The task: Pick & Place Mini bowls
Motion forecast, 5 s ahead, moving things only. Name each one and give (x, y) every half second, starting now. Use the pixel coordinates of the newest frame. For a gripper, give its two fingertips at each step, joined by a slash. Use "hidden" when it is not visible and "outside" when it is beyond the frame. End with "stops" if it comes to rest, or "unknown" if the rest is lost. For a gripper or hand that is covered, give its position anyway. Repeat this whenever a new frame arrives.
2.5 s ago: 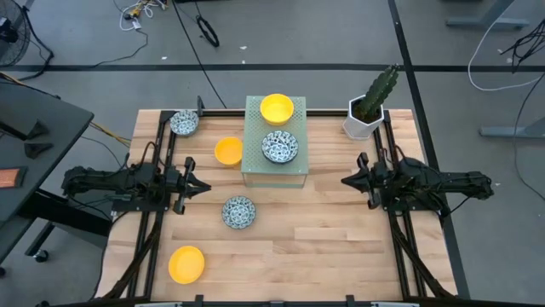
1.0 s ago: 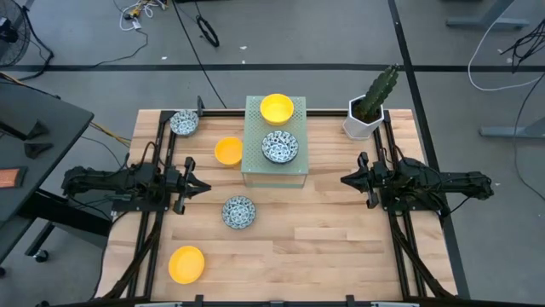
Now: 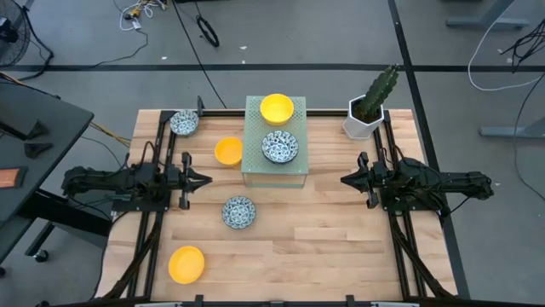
robot's left gripper: (212, 179)/(212, 181) (212, 179)/(212, 181) (204, 174)/(204, 176) (177, 148)/(177, 150) (166, 132)/(167, 141) (158, 114)/(160, 130) (150, 97)/(152, 114) (146, 86)/(151, 103) (156, 90)/(160, 104) (158, 96)/(159, 100) (163, 99)/(163, 99)

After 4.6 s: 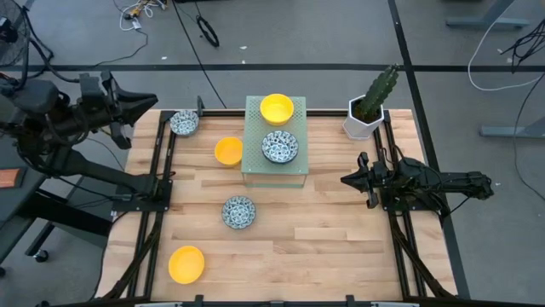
robot's left gripper: (159, 96)/(160, 99) (164, 100)/(164, 100) (164, 99)/(164, 99) (162, 97)/(162, 97) (162, 102)/(162, 102) (181, 99)/(181, 99) (196, 78)/(196, 78) (199, 66)/(199, 66) (203, 82)/(203, 82) (197, 99)/(197, 99) (200, 106)/(200, 106)

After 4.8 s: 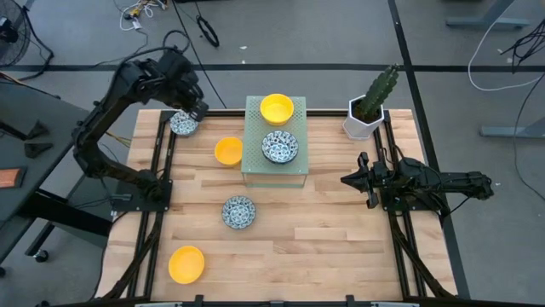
robot's left gripper: (198, 103)/(198, 104) (200, 111)/(200, 111) (207, 115)/(207, 115) (205, 121)/(205, 121) (201, 136)/(201, 136) (198, 140)/(199, 140) (198, 138)/(198, 138) (196, 136)/(196, 136) (191, 133)/(191, 133) (189, 136)/(191, 140) (187, 134)/(193, 142)

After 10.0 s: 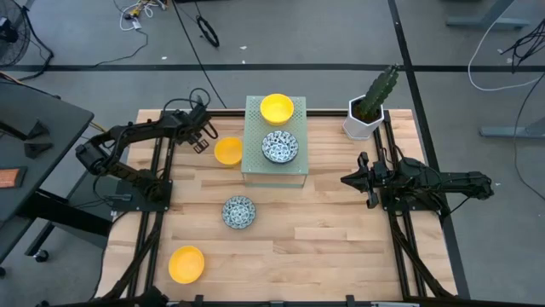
blue-and-white patterned mini bowl: (184, 123) (184, 123) (184, 123) (184, 123) hidden hidden (186, 84) (204, 90) (226, 97) (245, 108) (257, 117)
robot's left gripper: (191, 128)/(195, 133) (192, 130)/(196, 135) (192, 132)/(194, 134) (193, 133)/(193, 133) (192, 129)/(192, 130) (192, 116)/(193, 117) (195, 102)/(196, 102) (203, 90)/(203, 90) (223, 106)/(223, 107) (244, 126)/(244, 127) (254, 124)/(254, 125)

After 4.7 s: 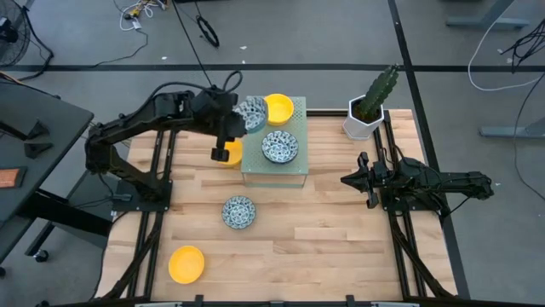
blue-and-white patterned mini bowl: (251, 114) (262, 120) (272, 125) (280, 131) (282, 136) (281, 139) (280, 143) stops
robot's left gripper: (247, 130)/(247, 131) (260, 121)/(260, 121) (268, 134)/(268, 135) (271, 145)/(271, 146) (273, 151)/(273, 151) (274, 152)/(274, 153) (272, 157)/(272, 157) (273, 158)/(272, 159) (273, 157)/(272, 159) (274, 154)/(271, 160) (270, 154)/(268, 160)

